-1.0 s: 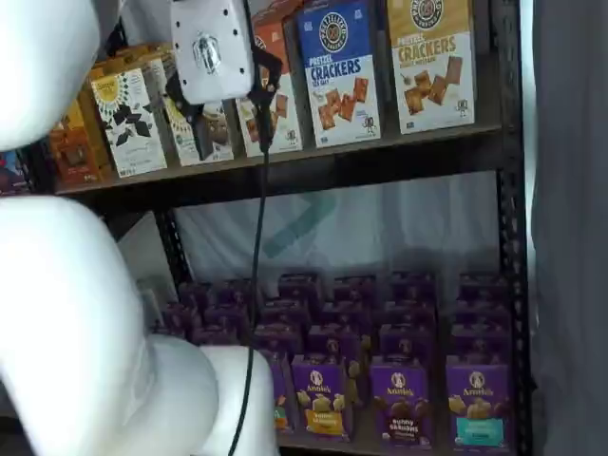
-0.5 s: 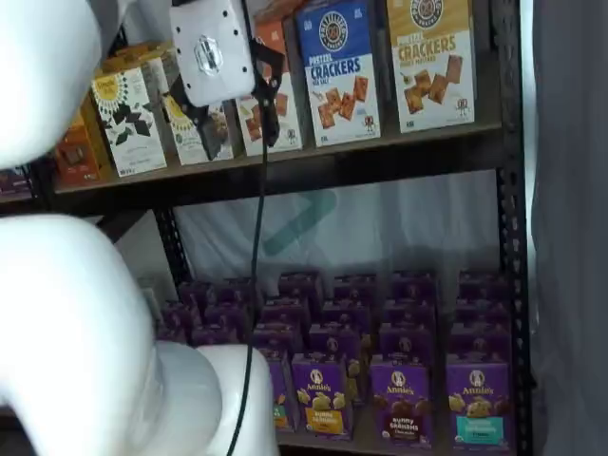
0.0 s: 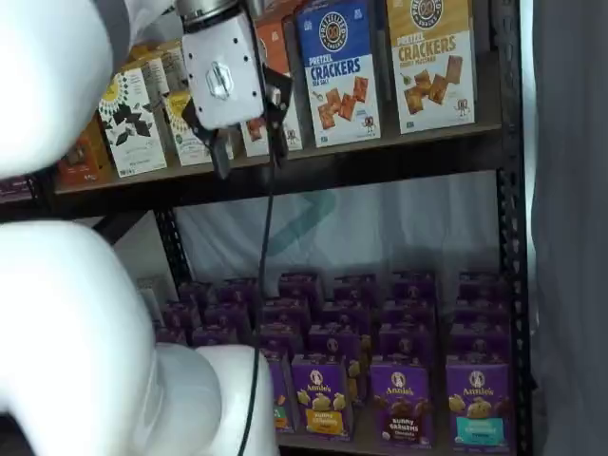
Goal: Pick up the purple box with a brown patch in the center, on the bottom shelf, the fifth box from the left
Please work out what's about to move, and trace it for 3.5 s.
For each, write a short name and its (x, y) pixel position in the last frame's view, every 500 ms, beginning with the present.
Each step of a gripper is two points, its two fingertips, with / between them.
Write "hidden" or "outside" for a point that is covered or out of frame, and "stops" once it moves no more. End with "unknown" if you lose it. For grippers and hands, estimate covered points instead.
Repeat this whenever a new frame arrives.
gripper: (226, 170)/(279, 159) (242, 223)/(293, 216) (256, 273)/(305, 269) (275, 325)/(322, 326) (294, 360)/(339, 362) (309, 393)/(352, 394) (314, 412)/(355, 413) (316, 417)/(356, 419)

